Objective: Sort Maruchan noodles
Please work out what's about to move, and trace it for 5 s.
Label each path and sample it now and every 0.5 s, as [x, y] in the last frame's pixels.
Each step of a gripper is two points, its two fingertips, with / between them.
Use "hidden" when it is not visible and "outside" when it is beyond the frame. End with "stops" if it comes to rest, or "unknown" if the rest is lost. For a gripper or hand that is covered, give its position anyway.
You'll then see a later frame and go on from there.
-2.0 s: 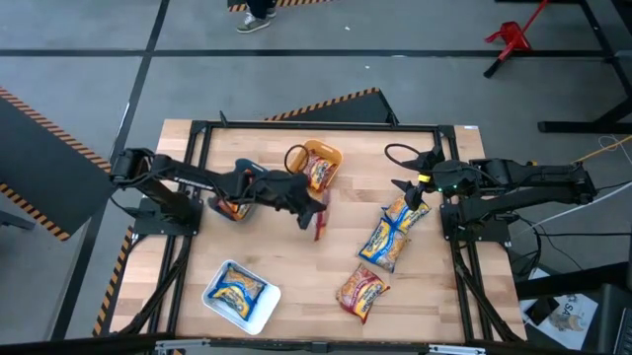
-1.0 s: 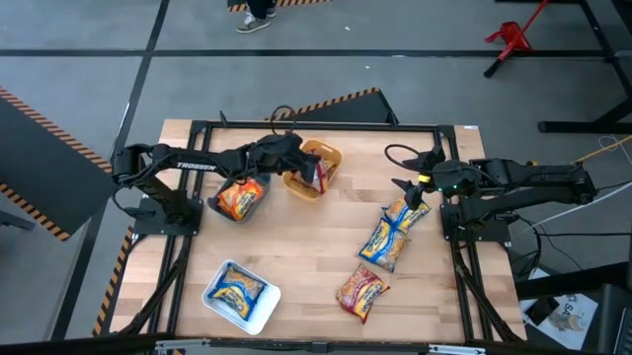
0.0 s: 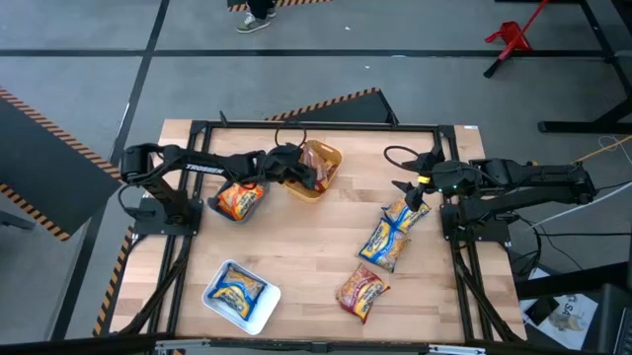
robot's left gripper: [315, 171]/[316, 171] [304, 173]/[306, 173] [294, 170]/[294, 170] [290, 172]/[290, 172] [291, 174]/[291, 174] [293, 179]/[294, 179] [290, 168]/[290, 168] [316, 172]/[317, 174] [330, 228]/[328, 237] stops
robot's right gripper: [392, 182]/[402, 166] [392, 181]/[402, 165] [375, 183]/[384, 166] [323, 167]/[331, 151] [303, 168]/[310, 152] [314, 175]/[320, 159] [319, 165]/[325, 149] [362, 179]/[363, 160] [402, 242]/[395, 222] [395, 292]/[386, 271] [375, 295]/[366, 276]

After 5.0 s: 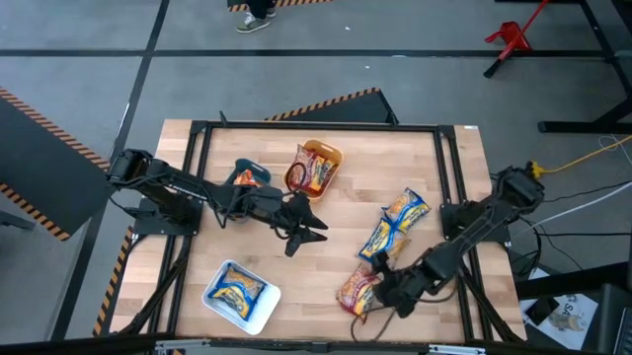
red Maruchan noodle packet: [361, 293] [343, 272] [343, 272] [337, 268] [331, 263] [330, 261] [330, 261] [330, 262] [333, 256] [338, 241] [339, 218]
robot's left gripper: [328, 229]/[327, 239] [326, 231]/[325, 241] [326, 237]/[325, 246] [324, 235]/[324, 244] [322, 238]/[322, 247] [321, 243]/[319, 252] [324, 237]/[322, 251] [321, 243]/[320, 258] [319, 251]/[319, 258] [329, 252]/[329, 252] [336, 220]/[336, 220]
robot's right gripper: [375, 295]/[366, 276] [348, 240]/[347, 221] [371, 244]/[368, 223] [363, 284]/[357, 263] [347, 259]/[346, 240] [356, 254]/[354, 234] [363, 253]/[362, 233] [362, 251]/[362, 230] [362, 250]/[363, 229] [361, 250]/[363, 230] [368, 231]/[373, 211]

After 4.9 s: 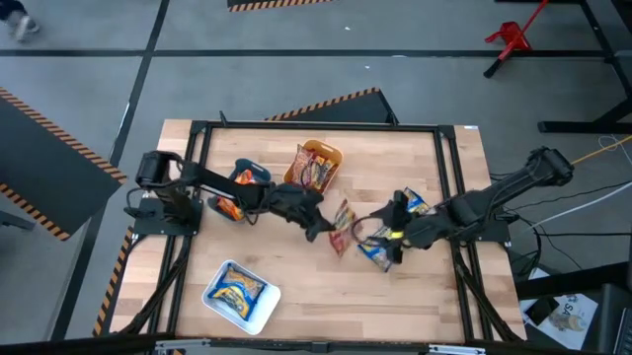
red Maruchan noodle packet: [342, 229] [327, 175] [321, 161] stops
blue Maruchan noodle packet: [406, 211] [406, 211] [406, 211] [406, 211] [406, 211] [406, 211] [405, 212] [384, 218] [362, 224] [349, 228] [349, 228]
blue Maruchan noodle packet: [383, 246] [383, 246] [383, 246] [384, 246] [384, 246] [385, 246] [384, 246] [378, 255] [373, 264] [369, 269] [369, 269]
robot's left gripper: [336, 231]/[336, 231] [326, 171]/[326, 171] [312, 168]/[312, 168] [310, 163]/[313, 164] [308, 155]/[310, 156] [301, 142]/[302, 143] [300, 149]/[300, 150] [301, 171]/[301, 173] [322, 205]/[323, 208] [324, 221]/[326, 225] [317, 220]/[320, 224]
robot's right gripper: [366, 237]/[370, 217] [373, 224]/[378, 203] [375, 223]/[380, 203] [377, 223]/[382, 202] [386, 225]/[391, 205] [415, 210]/[431, 200] [395, 221]/[408, 213] [340, 240]/[345, 225] [382, 233]/[391, 220] [366, 219]/[377, 212] [339, 223]/[345, 213]

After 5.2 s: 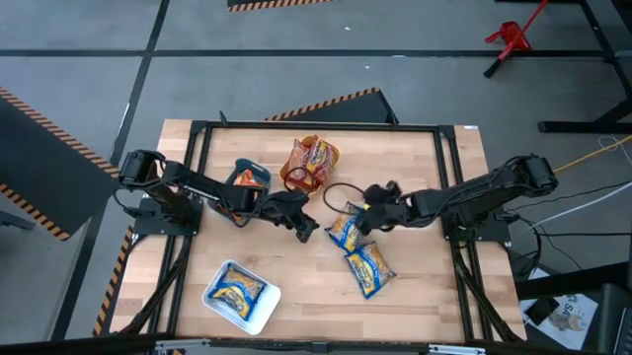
blue Maruchan noodle packet: [349, 228] [337, 239] [331, 246] [332, 246] [335, 249] [334, 250] [331, 254] [319, 263] [306, 275] [292, 286] [241, 297]
robot's left gripper: [316, 222]/[319, 226] [315, 225]/[319, 229] [315, 228]/[320, 234] [321, 226]/[328, 232] [329, 232]/[334, 238] [326, 236]/[331, 242] [325, 242]/[330, 248] [326, 244]/[328, 245] [330, 243]/[330, 243] [298, 268]/[298, 268] [248, 284]/[248, 284]
robot's right gripper: [354, 208]/[364, 198] [352, 217]/[361, 207] [339, 213]/[348, 202] [346, 207]/[355, 196] [359, 232]/[366, 220] [350, 246]/[355, 234] [340, 250]/[345, 237] [339, 249]/[344, 237] [362, 227]/[367, 214] [371, 217]/[377, 204] [371, 217]/[377, 204]

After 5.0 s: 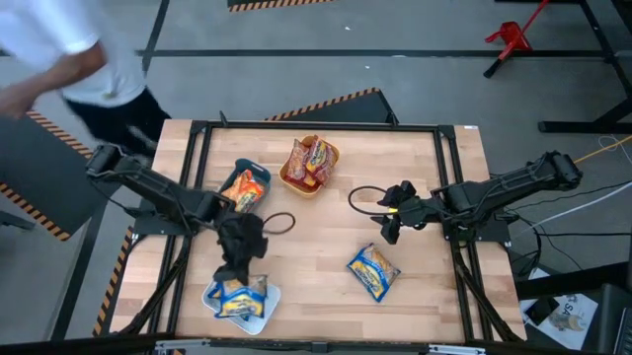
blue Maruchan noodle packet: [373, 272] [373, 272] [373, 272] [370, 272] [366, 271] [356, 266] [345, 260] [345, 261] [345, 264] [347, 263] [342, 263]
robot's left gripper: [248, 284]/[248, 284] [241, 288]/[241, 288] [243, 284]/[239, 290] [266, 271]/[262, 278] [299, 243]/[299, 250] [318, 244]/[319, 252] [326, 239]/[330, 248] [329, 249]/[335, 257] stops
robot's right gripper: [371, 217]/[377, 204] [371, 217]/[377, 204] [374, 220]/[380, 206] [387, 241]/[393, 230] [391, 269]/[396, 258] [363, 265]/[367, 253] [359, 258]/[364, 246] [357, 254]/[362, 242] [349, 251]/[354, 239] [371, 270]/[377, 258] [359, 266]/[364, 254]

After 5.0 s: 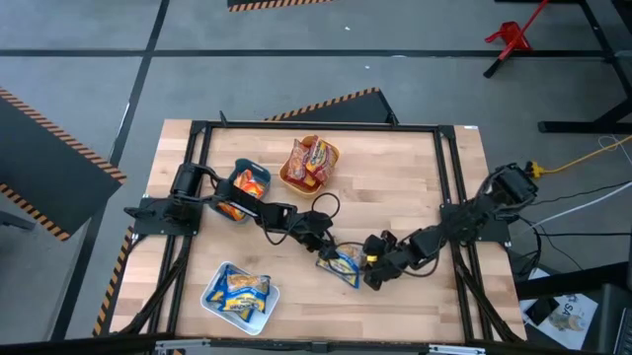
blue Maruchan noodle packet: [342, 263] [341, 265] [342, 274] [319, 281] [269, 290] [246, 298] [244, 301] stops
robot's left gripper: [331, 253]/[339, 258] [332, 258]/[337, 262] [338, 267]/[338, 268] [320, 274]/[321, 274] [259, 283]/[259, 283] [232, 299]/[232, 300] [233, 295]/[235, 297] [229, 293]/[232, 300] [233, 273]/[233, 275] [217, 209]/[209, 216] [206, 197]/[198, 205]
robot's right gripper: [359, 266]/[364, 254] [357, 265]/[363, 252] [372, 261]/[377, 247] [378, 250]/[384, 237] [377, 248]/[382, 234] [377, 248]/[382, 235] [378, 250]/[383, 236] [378, 251]/[382, 237] [375, 248]/[375, 230] [410, 183]/[414, 166] [420, 183]/[418, 172]

